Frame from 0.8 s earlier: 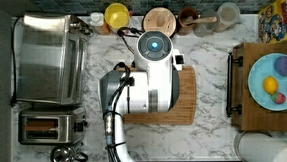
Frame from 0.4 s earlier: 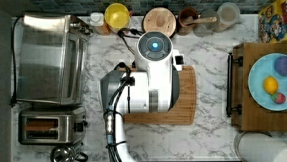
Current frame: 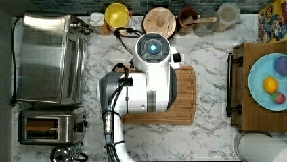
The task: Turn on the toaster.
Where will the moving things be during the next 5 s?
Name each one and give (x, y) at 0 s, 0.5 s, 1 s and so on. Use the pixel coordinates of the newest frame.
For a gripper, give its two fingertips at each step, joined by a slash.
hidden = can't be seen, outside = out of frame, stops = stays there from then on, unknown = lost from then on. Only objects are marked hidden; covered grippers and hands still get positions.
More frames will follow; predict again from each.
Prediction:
gripper: (148, 74)/(145, 72) (125, 75)/(121, 74) (96, 92)/(92, 91) (91, 111)/(87, 111) (90, 121)/(85, 122) (88, 134)/(84, 135) (86, 134)/(82, 135) (79, 129)/(75, 130) (81, 126)/(77, 127) (84, 124)/(80, 125) (85, 124)/(81, 125)

